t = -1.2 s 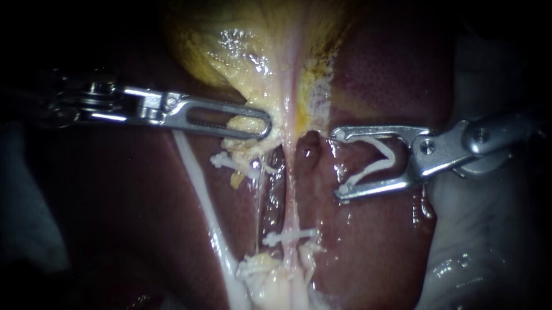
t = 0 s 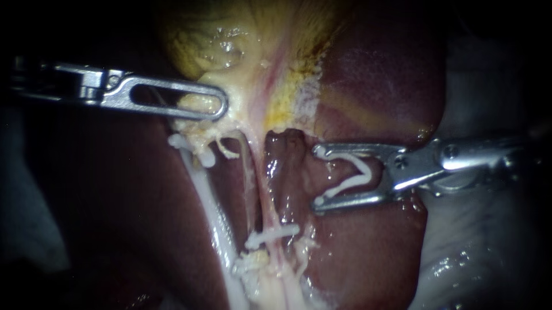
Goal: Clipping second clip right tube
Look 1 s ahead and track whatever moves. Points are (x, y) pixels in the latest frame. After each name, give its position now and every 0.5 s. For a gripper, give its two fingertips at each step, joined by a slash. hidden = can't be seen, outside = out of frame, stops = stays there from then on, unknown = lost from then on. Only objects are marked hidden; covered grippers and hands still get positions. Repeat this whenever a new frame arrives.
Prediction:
white surgical clip: (345, 174) (289, 211) (272, 230)
right gripper: (314, 149)/(312, 208) (264, 191)/(258, 242) (244, 213)/(241, 259)

